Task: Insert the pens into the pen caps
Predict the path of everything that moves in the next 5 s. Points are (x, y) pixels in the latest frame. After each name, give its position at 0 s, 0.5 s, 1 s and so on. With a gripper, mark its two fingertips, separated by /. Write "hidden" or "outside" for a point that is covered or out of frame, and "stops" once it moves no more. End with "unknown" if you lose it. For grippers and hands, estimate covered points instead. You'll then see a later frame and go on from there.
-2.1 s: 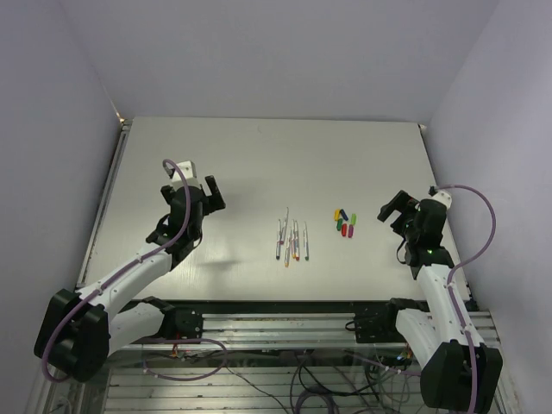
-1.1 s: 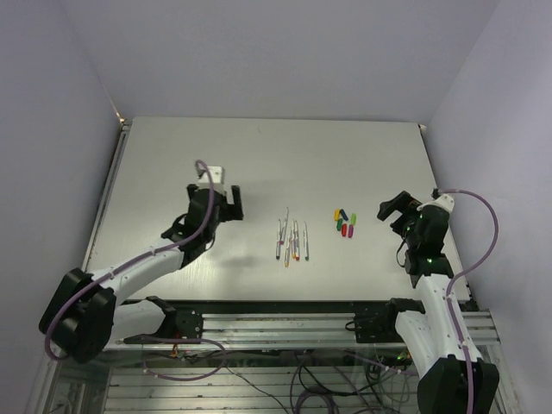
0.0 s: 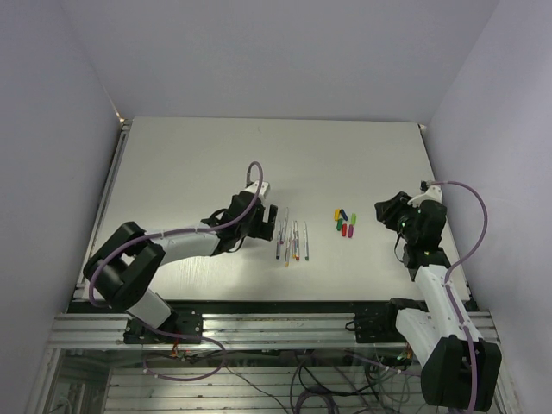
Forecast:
white pen with blue end: (279, 240) (279, 240) (279, 240) (279, 240) (277, 239) (273, 238) (271, 238) (270, 238) (268, 237) (265, 236) (260, 231)
robot's left gripper: (249, 219)/(274, 227) (258, 230)/(281, 241) (262, 231)/(283, 242) (263, 235)/(284, 245) (263, 235)/(280, 244) (265, 235)/(276, 240) (263, 238)/(271, 242) (260, 238)/(269, 242) (261, 235)/(268, 238) (265, 237)/(266, 237) (257, 233)/(258, 233)
robot's right gripper: (377, 204)/(385, 207) (375, 205)/(381, 207) (376, 205)/(382, 207) (375, 206)/(381, 208) (375, 206)/(381, 209) (375, 207)/(381, 210) (374, 209)/(380, 211) (373, 210)/(379, 212) (373, 211)/(379, 213) (373, 212)/(378, 214) (362, 207)/(365, 208)

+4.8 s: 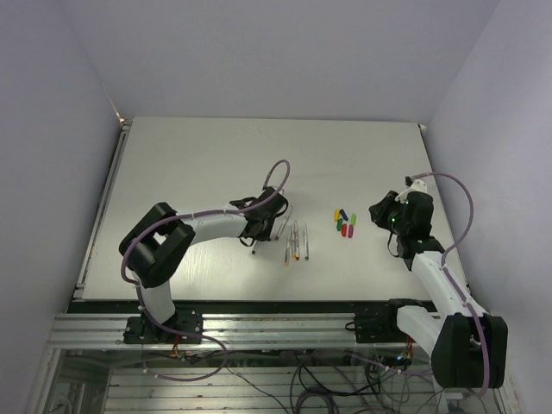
white pen with blue end: (261, 235) (258, 222) (269, 210) (274, 205) (274, 206) (273, 208) (272, 208) (274, 204) (286, 200) (305, 193) (312, 191)
blue pen cap: (343, 214) (343, 214) (343, 214) (343, 214) (343, 214) (343, 214) hidden hidden hidden (340, 164) (338, 157)
robot's left gripper: (260, 234)/(261, 234) (257, 220)/(258, 220) (270, 208)/(271, 208) (274, 204)/(275, 205) (273, 205)/(274, 206) (272, 207)/(273, 207) (272, 207)/(272, 207) (272, 206)/(273, 206) (285, 201)/(286, 202) (306, 192)/(307, 193) (313, 191)/(314, 192)
robot's right gripper: (371, 208)/(373, 208) (350, 211)/(356, 211) (346, 209)/(352, 210) (343, 209)/(349, 210) (340, 213)/(346, 213) (341, 212)/(346, 212) (343, 209)/(344, 209) (345, 192)/(347, 192) (341, 165)/(343, 165) (341, 161)/(342, 161) (340, 152)/(341, 152)

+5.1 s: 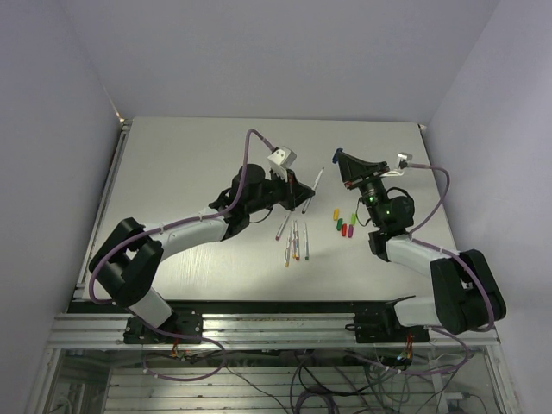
white pen with blue end: (313, 191) (316, 191) (316, 190) (316, 189) (313, 190) (313, 188) (318, 182) (317, 179) (310, 167) (294, 158) (269, 162)
blue pen cap: (337, 156) (334, 156) (331, 158) (327, 161) (319, 168) (319, 167) (320, 161) (319, 158) (314, 146) (297, 137) (275, 143)
robot's left gripper: (313, 191)/(314, 192) (316, 192)/(317, 192) (316, 191)/(317, 191) (316, 189)/(317, 190) (314, 189)/(315, 189) (314, 186)/(314, 186) (317, 178)/(318, 178) (316, 174)/(317, 175) (310, 165)/(311, 166) (290, 153)/(291, 154) (269, 162)/(270, 162)
robot's right gripper: (339, 152)/(340, 152) (336, 153)/(336, 152) (332, 155)/(333, 155) (329, 158)/(329, 158) (319, 166)/(320, 166) (320, 164)/(320, 164) (320, 160)/(320, 159) (320, 157)/(320, 156) (312, 160)/(314, 158) (323, 156)/(339, 151) (339, 150)/(358, 150)

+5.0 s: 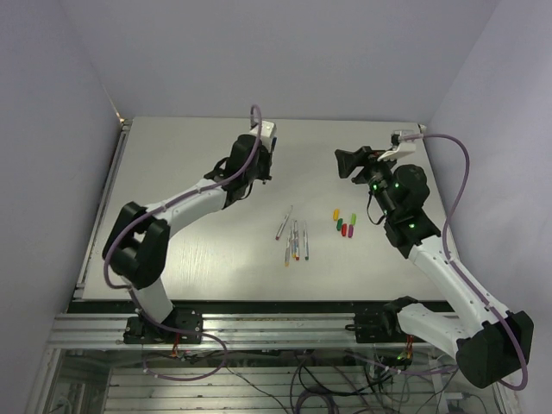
white pen with blue end: (268, 162) (259, 186) (258, 190) (259, 191) (260, 191) hidden hidden (260, 191) (260, 191) hidden hidden
blue pen cap: (274, 143) hidden hidden hidden hidden hidden hidden (262, 177) stops
robot's left gripper: (269, 161)/(270, 162) (258, 181)/(259, 181) (255, 186)/(258, 186) (250, 187)/(262, 187) (250, 176)/(264, 177) (271, 195)/(285, 200) (273, 209)/(286, 215) (274, 219)/(287, 225) (276, 217)/(288, 224) stops
robot's right gripper: (339, 150)/(357, 150) (352, 151)/(373, 153) (352, 157)/(373, 159) (349, 164)/(370, 166) (351, 166)/(372, 169) (353, 173)/(376, 175) (355, 183)/(377, 186) stops

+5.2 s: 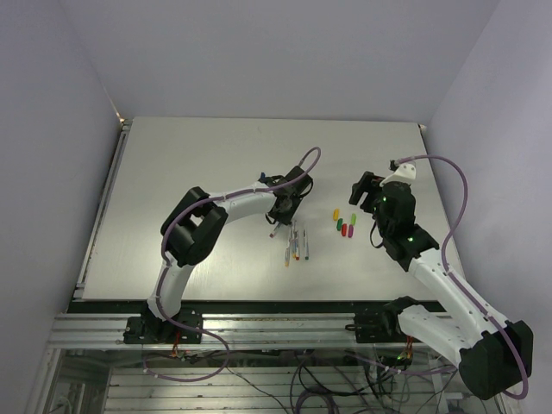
white pen with purple end: (282, 222) (283, 222) (284, 222) (287, 218) (290, 216) (293, 216) (293, 217) (294, 217) (295, 217) (299, 215) (315, 208)
purple pen cap: (350, 231) (350, 231) (350, 231) (350, 231) (350, 231) (350, 231) (350, 231) hidden hidden (348, 198) (351, 185)
robot's left gripper: (279, 220)/(285, 223) (282, 222)/(283, 223) (283, 220)/(284, 221) (291, 212)/(292, 213) (293, 215)/(294, 215) (294, 215)/(294, 215) (294, 216)/(295, 216) (295, 217)/(296, 217) (295, 217)/(296, 217) (300, 216)/(301, 216) (318, 207)/(318, 208)
robot's right gripper: (356, 185)/(377, 190) (358, 185)/(379, 190) (356, 200)/(373, 205) (354, 220)/(364, 223) (352, 228)/(359, 230) (350, 225)/(356, 226) (349, 226)/(356, 228) (351, 227)/(356, 229) (354, 229)/(354, 229) (354, 199)/(354, 199) (351, 183)/(351, 183)

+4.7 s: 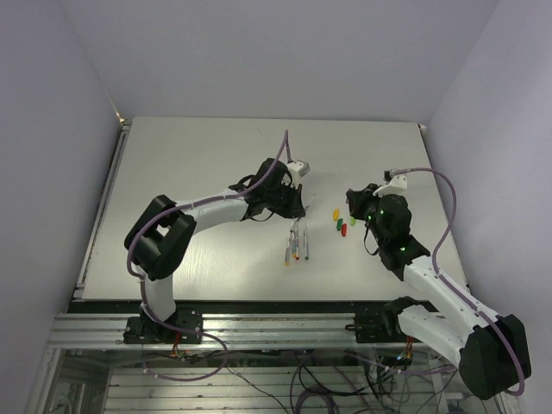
white pen with purple end: (303, 213) (321, 206) (327, 201) (328, 200) (329, 200) (329, 198) (328, 196) (324, 192) (319, 190) (310, 186) (298, 177)
purple pen cap: (348, 198) (352, 179) (351, 174) (349, 173) (346, 173) (344, 174) (337, 177) (332, 173) (326, 171) (317, 167) (305, 159)
robot's left gripper: (304, 212)/(304, 213) (326, 205)/(326, 206) (328, 201)/(328, 201) (329, 201)/(329, 201) (329, 201)/(330, 202) (330, 200)/(330, 201) (329, 195)/(330, 196) (325, 188)/(325, 189) (318, 186)/(319, 187) (315, 186)/(316, 187) (301, 172)/(302, 173)
robot's right gripper: (351, 192)/(351, 192) (354, 174)/(354, 174) (356, 169)/(356, 169) (352, 168)/(352, 168) (350, 169)/(350, 169) (347, 170)/(347, 170) (338, 174)/(338, 174) (334, 171)/(334, 171) (327, 170)/(327, 170) (325, 170)/(325, 170) (333, 175)/(339, 174)

